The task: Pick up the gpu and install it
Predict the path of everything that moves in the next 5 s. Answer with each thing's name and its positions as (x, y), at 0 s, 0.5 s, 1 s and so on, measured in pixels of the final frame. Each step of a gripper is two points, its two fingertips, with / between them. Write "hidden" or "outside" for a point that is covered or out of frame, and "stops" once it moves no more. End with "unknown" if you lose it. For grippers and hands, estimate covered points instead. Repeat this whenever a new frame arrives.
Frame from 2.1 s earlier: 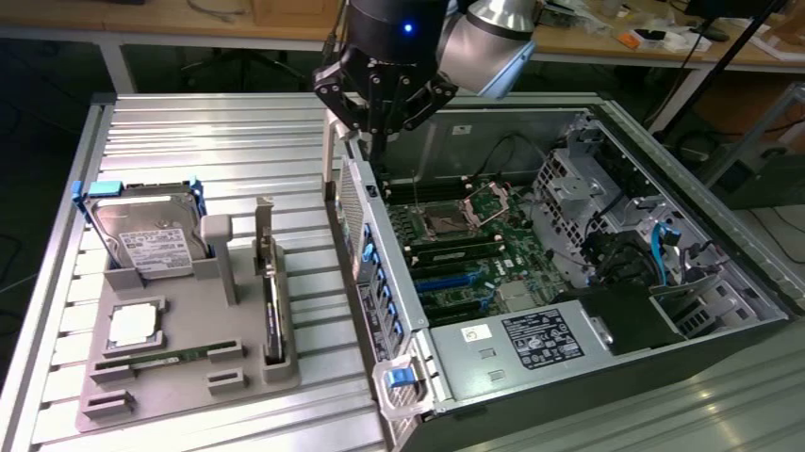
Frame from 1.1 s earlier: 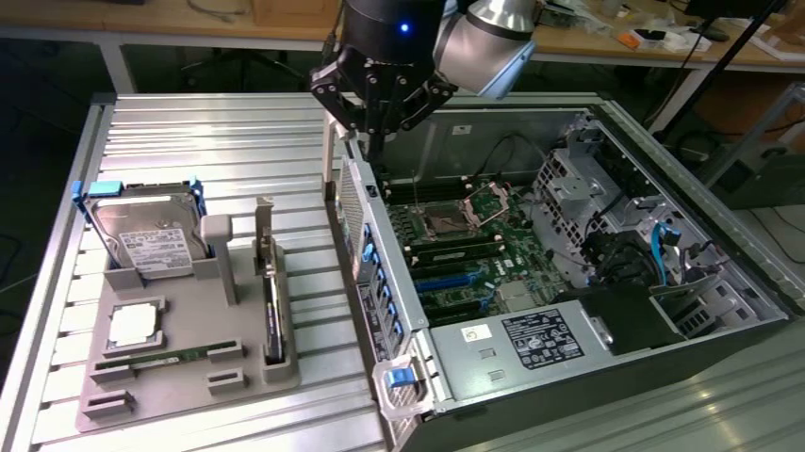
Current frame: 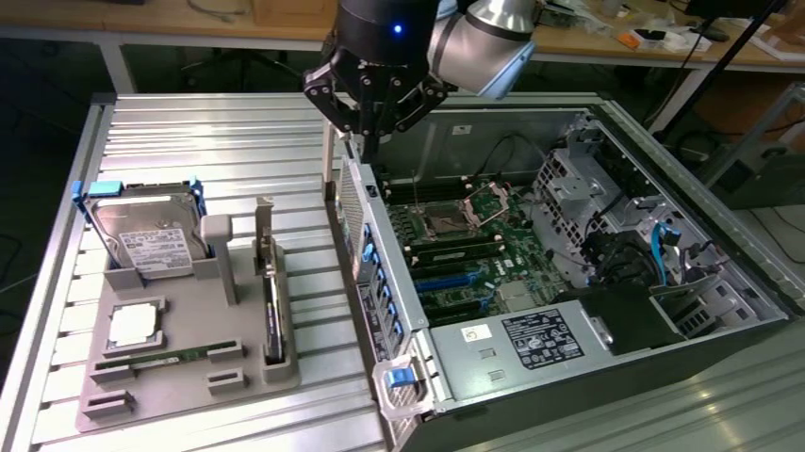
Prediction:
gripper: (367, 155)/(366, 155) (364, 160)/(363, 160) (362, 166)/(362, 166) (359, 173)/(358, 173) (355, 175)/(354, 175) (352, 176)/(351, 176) (350, 177)/(350, 177) stops

